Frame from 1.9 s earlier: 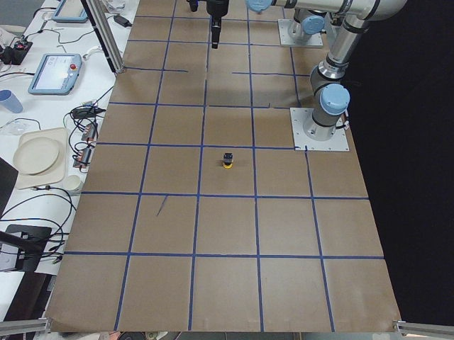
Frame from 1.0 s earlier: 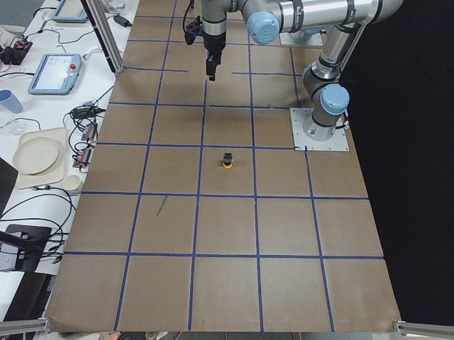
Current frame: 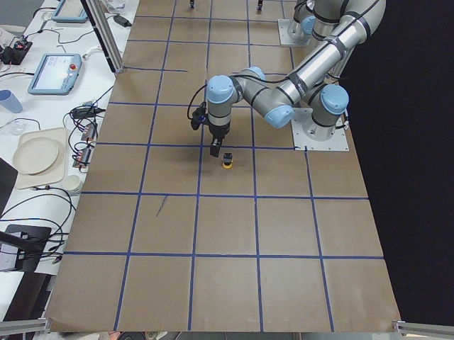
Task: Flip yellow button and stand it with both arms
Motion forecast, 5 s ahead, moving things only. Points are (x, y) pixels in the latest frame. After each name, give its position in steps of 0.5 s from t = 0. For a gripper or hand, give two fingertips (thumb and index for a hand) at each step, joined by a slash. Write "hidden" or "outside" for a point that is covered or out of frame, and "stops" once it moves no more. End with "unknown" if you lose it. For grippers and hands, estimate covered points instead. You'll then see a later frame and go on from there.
yellow and black push button: (228, 160) (228, 160) (228, 160) (227, 160) (224, 155) (219, 121) hidden hidden hidden hidden hidden
human hand: outside outside outside outside (10, 26)/(13, 29) (17, 33)/(20, 35) (20, 37)/(24, 38) stops
robot's left gripper: (217, 156)/(222, 138) (230, 161)/(231, 143) (233, 168)/(232, 151) (233, 168)/(232, 155) (226, 162)/(226, 155) (224, 131)/(224, 124) (223, 72)/(223, 64) (226, 12)/(227, 3) outside outside outside
robot's right gripper: outside outside (236, 1)/outside (237, 1)/outside (236, 1)/outside (236, 2)/outside (235, 1)/outside (228, 1)/outside outside outside outside

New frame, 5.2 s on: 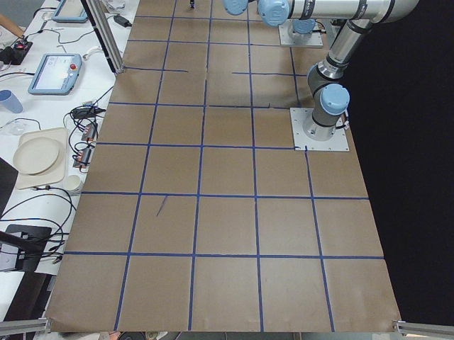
robot's left gripper: outside outside outside outside outside outside outside outside outside (217, 16)/outside (220, 49)/(220, 32)

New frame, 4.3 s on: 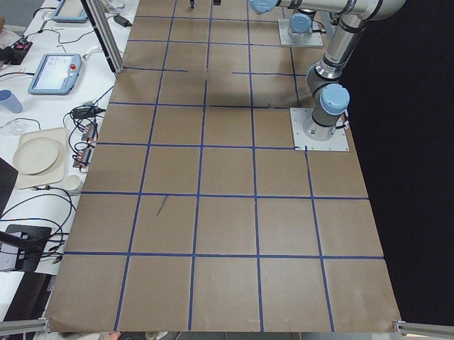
robot's left gripper: outside (218, 37)/(218, 17) (221, 53)/(221, 39) (220, 54)/(221, 40) (213, 46)/(216, 33) stops
robot's right gripper: outside outside outside (224, 2)/outside (223, 0)/outside (222, 2)/outside (224, 5)/(223, 2) stops

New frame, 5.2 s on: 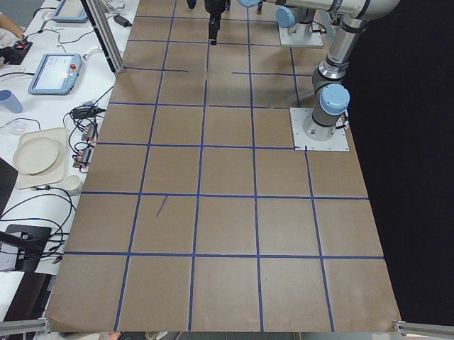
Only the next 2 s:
robot's right gripper: (226, 5)/outside outside outside outside outside

